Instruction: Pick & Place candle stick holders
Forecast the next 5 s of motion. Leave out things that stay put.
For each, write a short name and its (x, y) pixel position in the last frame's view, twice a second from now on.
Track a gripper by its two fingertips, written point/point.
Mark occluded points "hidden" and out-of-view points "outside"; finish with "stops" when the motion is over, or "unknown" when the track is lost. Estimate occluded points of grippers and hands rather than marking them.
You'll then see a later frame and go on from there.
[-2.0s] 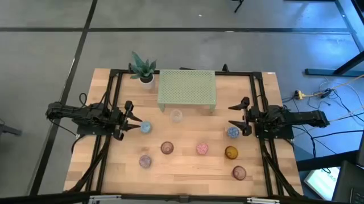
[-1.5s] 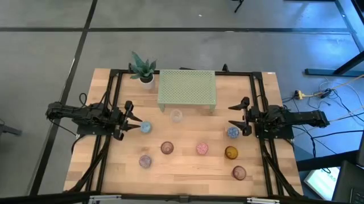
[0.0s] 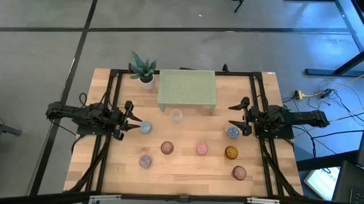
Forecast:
robot's left gripper: (142, 122)/(141, 126) (142, 122)/(141, 126) (142, 122)/(141, 126) (142, 122)/(141, 126) (142, 122)/(141, 126) (142, 122)/(141, 126) (142, 122)/(141, 126) (142, 119)/(141, 124) (141, 112)/(140, 116) (142, 110)/(142, 115) (144, 106)/(144, 113)
robot's right gripper: (229, 121)/(228, 108) (229, 121)/(228, 108) (229, 121)/(228, 108) (229, 121)/(228, 108) (229, 121)/(228, 108) (229, 121)/(228, 108) (229, 121)/(228, 108) (230, 119)/(228, 109) (234, 116)/(233, 104) stops

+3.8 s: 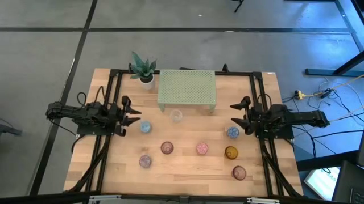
robot's left gripper: (142, 113)/(141, 118) (141, 112)/(141, 116) (143, 107)/(143, 113) (145, 106)/(144, 113) (145, 109)/(144, 115) (145, 109)/(144, 115) (145, 106)/(145, 113) (151, 107)/(151, 114) (160, 109)/(160, 116) (170, 112)/(170, 120) (176, 117)/(176, 125)
robot's right gripper: (231, 118)/(230, 106) (233, 117)/(233, 104) (235, 116)/(234, 103) (235, 116)/(234, 103) (234, 116)/(234, 103) (234, 116)/(234, 103) (234, 116)/(234, 103) (235, 116)/(234, 103) (234, 113)/(234, 100) (234, 106)/(236, 95) (238, 109)/(238, 97)

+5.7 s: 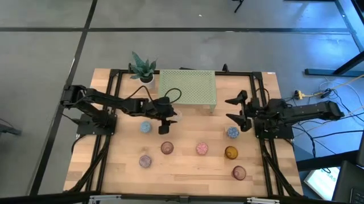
robot's left gripper: (177, 116)/(177, 122) (178, 118)/(178, 125) (175, 117)/(175, 123) (175, 120)/(175, 125) (176, 123)/(176, 123) (182, 126)/(182, 126) (181, 106)/(181, 106) (169, 79)/(169, 80) (161, 75)/(161, 76) stops
robot's right gripper: (225, 114)/(224, 101) (212, 117)/(212, 104) (205, 118)/(206, 105) stops

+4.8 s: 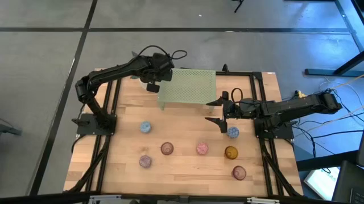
robot's left gripper: (159, 74)/(159, 75) (160, 77)/(160, 78) (160, 78)/(160, 79) (161, 78)/(160, 79) (162, 78)/(161, 80) (161, 77)/(161, 78) (162, 76)/(161, 78) (162, 73)/(160, 77) (164, 74)/(161, 77) (167, 94)/(167, 99) (164, 131)/(163, 135)

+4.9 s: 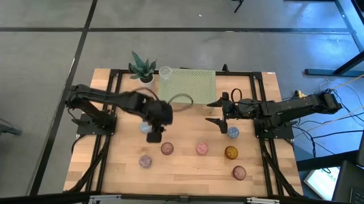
dark pink glass candle holder: (167, 148) (167, 148) (167, 148) (167, 148) (164, 148) (162, 150) (167, 124) hidden hidden hidden hidden
robot's left gripper: (165, 126)/(165, 131) (167, 142)/(167, 147) (167, 141)/(167, 145) (167, 140)/(167, 145) (166, 143)/(166, 146) (166, 146)/(166, 147) (166, 121)/(166, 122) (160, 92)/(161, 93) (160, 86)/(161, 87) (160, 89)/(161, 90) (161, 89)/(162, 90)

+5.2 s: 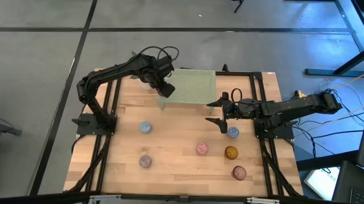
robot's left gripper: (161, 89)/(162, 89) (162, 89)/(163, 90) (162, 90)/(163, 90) (161, 89)/(163, 90) (161, 89)/(164, 90) (160, 87)/(163, 88) (159, 87)/(162, 89) (158, 85)/(160, 87) stops

